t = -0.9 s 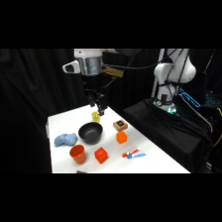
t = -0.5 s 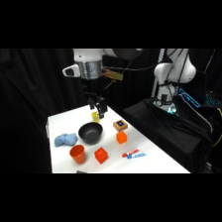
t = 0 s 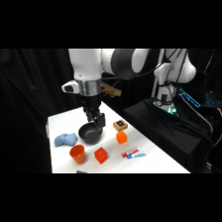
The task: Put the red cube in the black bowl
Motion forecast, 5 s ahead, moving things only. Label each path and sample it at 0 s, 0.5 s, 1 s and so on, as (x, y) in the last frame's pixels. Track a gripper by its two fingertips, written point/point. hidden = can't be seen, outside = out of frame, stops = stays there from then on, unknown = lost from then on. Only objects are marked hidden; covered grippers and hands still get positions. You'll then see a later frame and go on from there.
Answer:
red cube: (101, 155) (101, 155) (101, 155) (101, 155) (101, 156) (101, 157) (102, 158) (99, 155) (98, 144) (95, 134) (90, 124)
robot gripper: (99, 130)/(90, 121) (99, 143)/(91, 132) (102, 151)/(93, 140) (105, 156)/(96, 145) (106, 160)/(98, 149) (107, 163)/(99, 152) (105, 162)/(100, 154) (103, 159)/(97, 151) (102, 148)/(96, 140) (98, 137)/(93, 130) (91, 126)/(88, 120)

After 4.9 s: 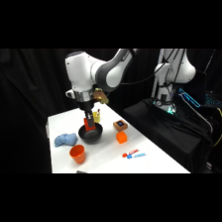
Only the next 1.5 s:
red cube: (90, 124) (88, 122) (88, 126) (89, 130)
robot gripper: (91, 127)/(88, 120) (89, 123)/(87, 118) (88, 128)/(87, 123) (89, 132)/(88, 126)

